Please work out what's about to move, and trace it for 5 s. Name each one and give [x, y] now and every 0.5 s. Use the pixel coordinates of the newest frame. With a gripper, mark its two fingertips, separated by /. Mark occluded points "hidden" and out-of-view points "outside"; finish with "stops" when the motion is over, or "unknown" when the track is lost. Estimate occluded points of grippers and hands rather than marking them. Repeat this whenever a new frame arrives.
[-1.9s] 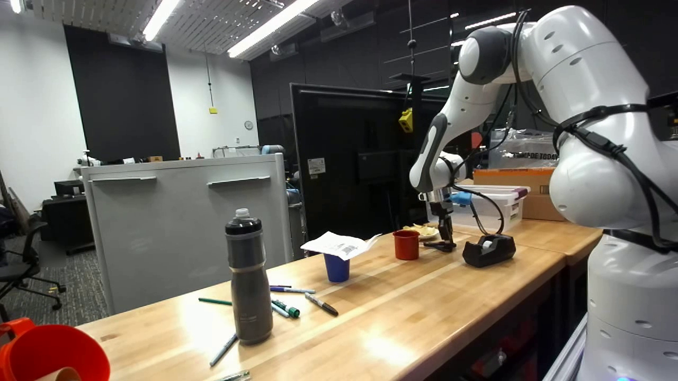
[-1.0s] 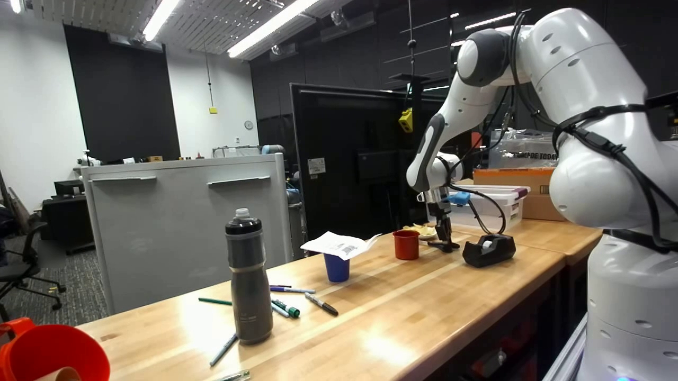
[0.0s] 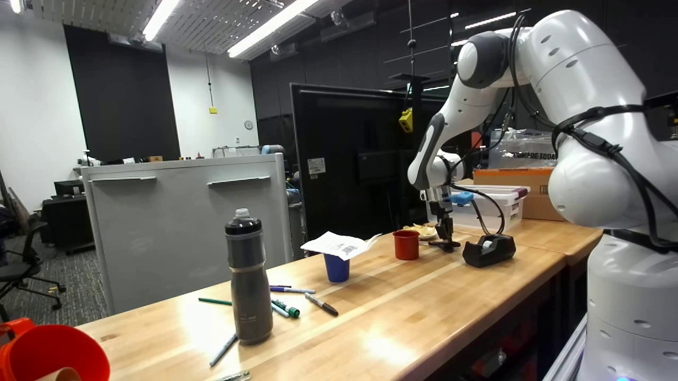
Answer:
black-handled scissors: [440, 244] [444, 224] [448, 203] [444, 205] [443, 210] [432, 209] [427, 214] [422, 218] stops
gripper: [450, 247]/[449, 249] [457, 225]/[454, 226] [459, 208]/[456, 209] [460, 209]/[459, 210] [466, 212]/[467, 212] [450, 209]/[451, 211] [443, 211]/[445, 214] [442, 218]/[444, 220] [440, 218]/[441, 221] [442, 219]/[443, 222] [446, 219]/[447, 222]

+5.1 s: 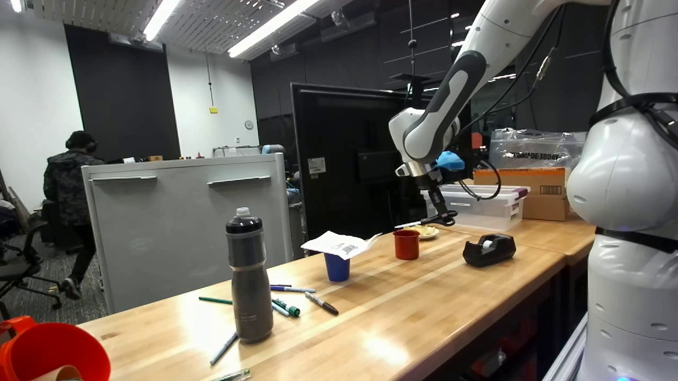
black-handled scissors: [426, 220] [429, 220] [429, 221] [424, 222] [415, 213] [405, 213] [399, 224] [398, 226] [404, 228] [401, 219] [402, 210]
gripper: [447, 219]/[448, 222] [450, 218]/[451, 222] [449, 218]/[451, 222] [444, 218]/[447, 221] [436, 209]/[438, 212] [425, 208]/[427, 211] [418, 219]/[420, 221] [417, 221]/[419, 224] [422, 222]/[424, 226] [418, 215]/[419, 220] [419, 212]/[420, 218]

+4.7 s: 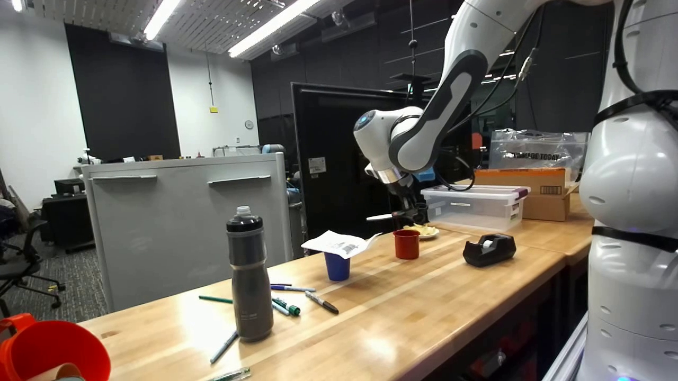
black-handled scissors: [398, 214] [404, 207] [411, 201] [417, 195] [430, 195] [435, 194] [434, 193] [437, 188] [438, 184] [440, 179] [440, 175]
gripper: [417, 212]/[418, 218] [419, 206]/[419, 212] [423, 193]/[421, 200] [437, 196]/[435, 202] [451, 191]/[451, 198] [450, 191]/[450, 198] [446, 189]/[446, 196] [450, 181]/[450, 188] [451, 178]/[452, 185] stops

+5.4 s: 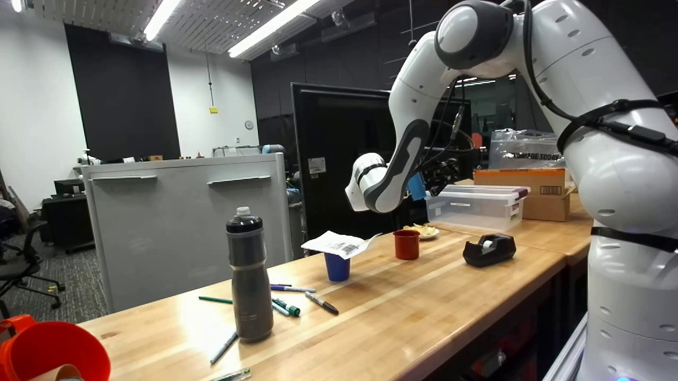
black-handled scissors: [441, 171] [441, 170] [440, 171] [440, 171] [439, 172] [438, 174] [433, 185] [428, 195] [426, 198] [424, 201] [422, 204]
gripper: [454, 165]/[456, 171] [451, 159]/[454, 166] [449, 159]/[452, 165] [448, 157]/[451, 163] [447, 156]/[452, 164] [449, 161]/[449, 162] [446, 164]/[446, 165] [444, 184]/[445, 186] [445, 198]/[445, 198] [446, 200]/[446, 201] [436, 210]/[436, 210]

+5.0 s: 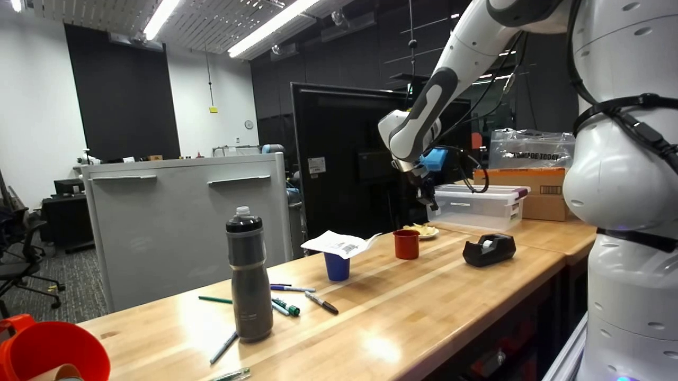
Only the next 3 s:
black-handled scissors: [422, 204] [421, 208] [421, 212] [421, 212] [422, 214] [423, 215] [397, 187]
gripper: [436, 210]/[436, 210] [427, 213]/[427, 213] [429, 217]/[431, 217] [430, 217]/[431, 217] [431, 220]/[435, 220] [431, 220]/[434, 220] [403, 198]/[406, 196]

